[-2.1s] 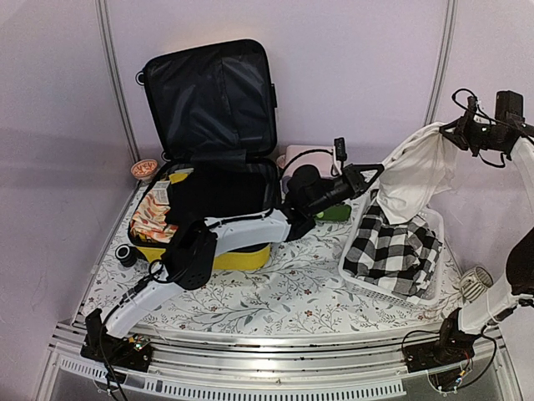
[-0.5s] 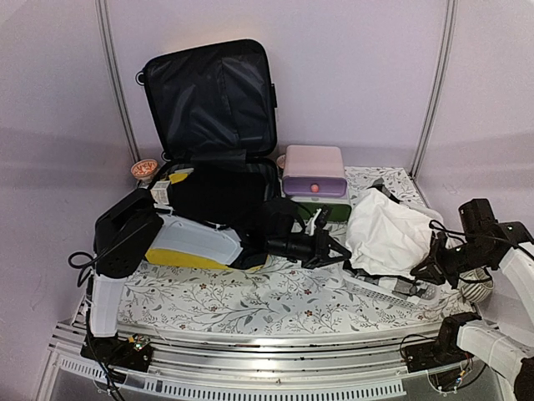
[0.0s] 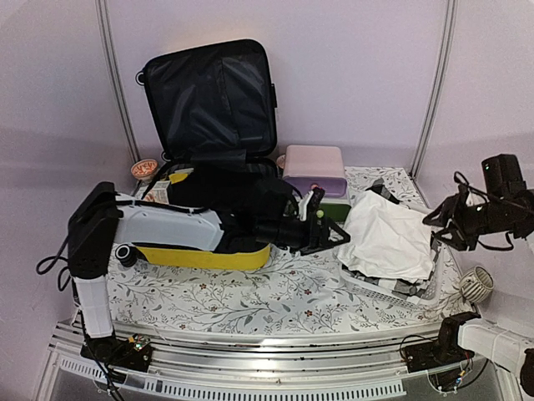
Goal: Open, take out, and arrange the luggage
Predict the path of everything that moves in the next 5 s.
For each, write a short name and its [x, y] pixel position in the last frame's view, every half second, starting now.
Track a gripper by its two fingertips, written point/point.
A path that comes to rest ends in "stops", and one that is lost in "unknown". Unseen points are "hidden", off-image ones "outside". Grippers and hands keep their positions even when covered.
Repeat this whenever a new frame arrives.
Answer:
white garment: [387, 239] [385, 240] [386, 243] [391, 247] stops
black garment: [219, 205] [219, 205] [219, 205] [219, 205] [219, 205] [219, 205] [219, 205] [219, 205] [219, 204] [216, 198] [212, 184]
clear plastic bottle: hidden [199, 240] [199, 240] [199, 240] [199, 240] [199, 240] [199, 240] [199, 240] [199, 239] [199, 236] [191, 259]
robot's left gripper: [333, 244]/[348, 239] [300, 205]/[319, 201] [259, 175]/[279, 170] [255, 176]/[275, 173] [209, 166]/[235, 158] [155, 182]/[180, 171] [155, 217]/[178, 206] [164, 213]/[184, 204] [181, 205]/[194, 198] [193, 189]/[193, 189] [185, 156]/[185, 156]
robot's right gripper: [423, 221]/[434, 236] [376, 214]/[377, 215] [374, 266]/[374, 266] [380, 219]/[381, 220] [386, 228]/[386, 228] [394, 191]/[396, 193] [344, 188]/[350, 190] [339, 190]/[345, 193] [337, 194]/[343, 196] [327, 199]/[332, 201] [269, 200]/[280, 207]

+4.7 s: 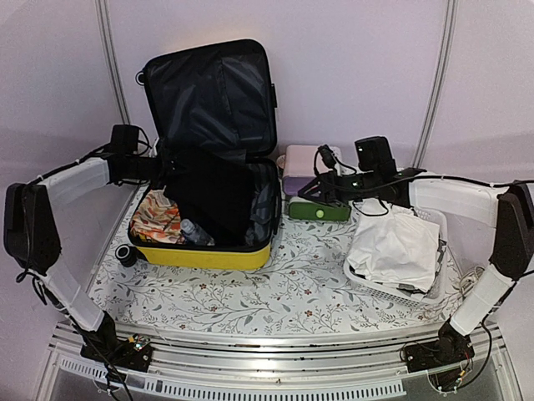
black garment: [214, 193] [210, 176] [214, 164] [227, 162] [250, 158] [290, 151] [327, 142] [362, 156] [393, 180] [399, 210] [401, 234]
clear plastic bottle: [197, 233] [186, 282] [170, 319] [156, 330] stops
robot's left gripper: [190, 171]/[190, 170] [185, 150]/[185, 150] [196, 127]/[196, 126] [204, 125]/[204, 124] [229, 120]/[229, 120] [270, 114]/[270, 113] [296, 108]/[296, 107] [349, 137]/[349, 137] [368, 156]/[368, 155] [373, 177]/[373, 177] [372, 232]/[372, 232]
robot's right gripper: [299, 194]/[305, 197] [261, 195]/[278, 207] [270, 186]/[284, 204] [256, 215]/[276, 223] [301, 189]/[315, 208] [319, 160]/[318, 192] [354, 159]/[353, 162] [404, 157]/[404, 159] [425, 172]/[426, 174] [427, 205]/[428, 206] [423, 257]/[432, 269]

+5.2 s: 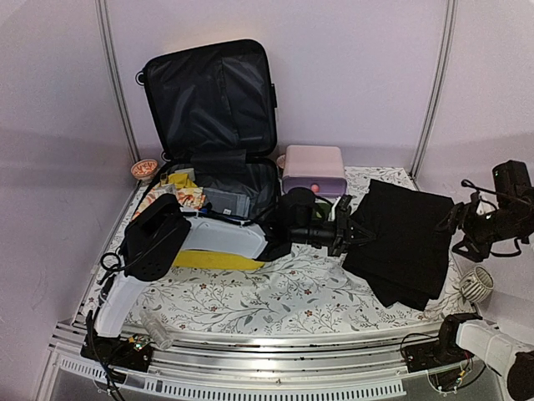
small white box with barcode: [166, 195] [166, 195] [166, 195] [166, 195] [166, 195] [166, 195] [166, 195] [167, 194] [172, 186] [185, 172] [190, 165]
robot's left gripper: [374, 240]/[374, 239] [368, 244]/[379, 235] [301, 204]/[326, 193] [185, 189]/[215, 182] [135, 188]/[165, 182] [144, 189]/[169, 184] [153, 192]/[172, 188] [157, 193]/[170, 190] [162, 182]/[174, 177] [172, 175]/[181, 168] [178, 167]/[184, 161]
robot's right gripper: [435, 229]/[453, 248] [419, 204]/[420, 205] [390, 243]/[390, 244] [398, 198]/[400, 201] [373, 184]/[379, 190] [370, 179]/[377, 188] [367, 179]/[374, 189] [366, 179]/[374, 189] [341, 179]/[352, 186] [305, 194]/[321, 197] [304, 186]/[334, 194]

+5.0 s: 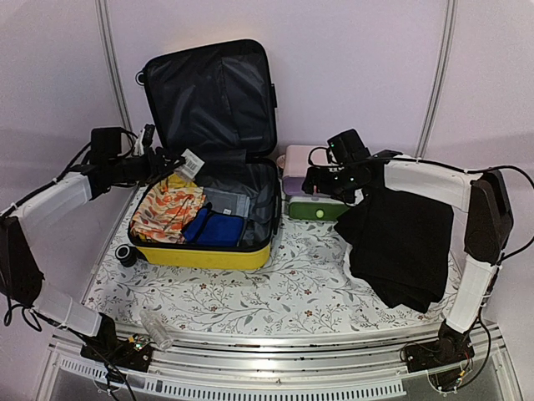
small white box with barcode: [189, 165] [201, 165] [211, 163] [220, 161] [220, 161] [220, 162] [220, 163] [220, 165] [228, 170] [243, 178] [254, 177]
purple drawer with pink knob: [315, 185] [315, 185] [315, 185] [315, 185] [315, 185] [315, 185] [315, 185] [318, 187] [321, 193] [323, 198] [324, 200]
robot's left gripper: [177, 168]/[184, 161] [189, 164]/[195, 159] [201, 165]/[206, 159] [209, 164]/[214, 158] [209, 163]/[214, 158] [209, 164]/[214, 159] [209, 165]/[214, 160] [209, 166]/[214, 161] [210, 168]/[216, 163] [231, 179]/[237, 175] [242, 177]/[248, 173]
robot's right gripper: [304, 187]/[334, 194] [307, 181]/[335, 190] [305, 183]/[334, 191] [302, 191]/[330, 198] [305, 187]/[323, 191] [312, 187]/[326, 191] [314, 186]/[321, 187] [317, 188]/[324, 190] [322, 194]/[328, 196] [322, 204]/[329, 206] [320, 211]/[331, 213]

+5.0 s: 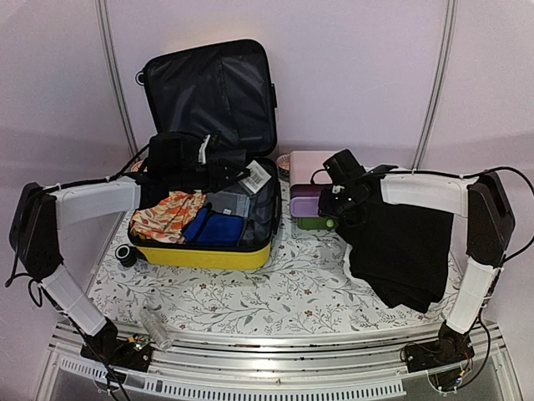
small white box with barcode: [255, 177] [263, 174] [272, 172] [271, 171] [271, 173] hidden hidden hidden hidden hidden [312, 197]
robot's left gripper: [243, 177]/[249, 173] [251, 175]/[257, 170] [262, 171]/[268, 166] [263, 174]/[269, 169] [261, 176]/[271, 167] [247, 170]/[261, 161] [247, 180]/[262, 172] stops
robot's right gripper: [319, 212]/[331, 215] [300, 191]/[329, 193] [269, 195]/[295, 169] [262, 191]/[286, 164] [267, 186]/[282, 169] [312, 179]/[330, 173] [319, 191]/[337, 191] [314, 190]/[333, 190] [302, 195]/[320, 195] [298, 185]/[321, 185] [297, 188]/[318, 185]

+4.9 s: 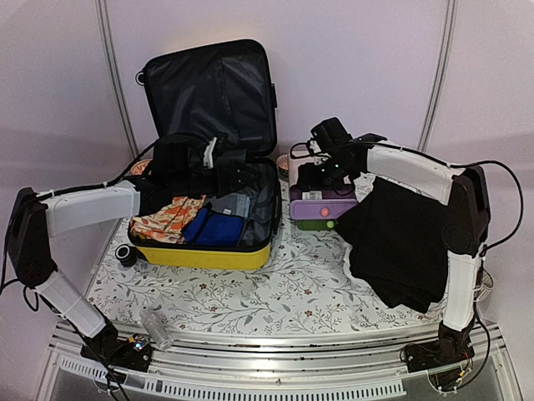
robot's left gripper: [245, 182]/[261, 176] [198, 177]/[225, 172] [159, 184]/[175, 180] [158, 188]/[173, 185] [158, 187]/[167, 185] [160, 185]/[167, 183] [164, 182]/[182, 176] [156, 170]/[172, 167] [154, 175]/[168, 177] [158, 175]/[171, 181] [160, 174]/[166, 178]
robot's right gripper: [298, 186]/[319, 185] [291, 205]/[310, 199] [284, 204]/[302, 199] [286, 209]/[304, 204] [286, 209]/[304, 204] [285, 208]/[303, 203] [284, 208]/[301, 203] [285, 213]/[303, 209] stops

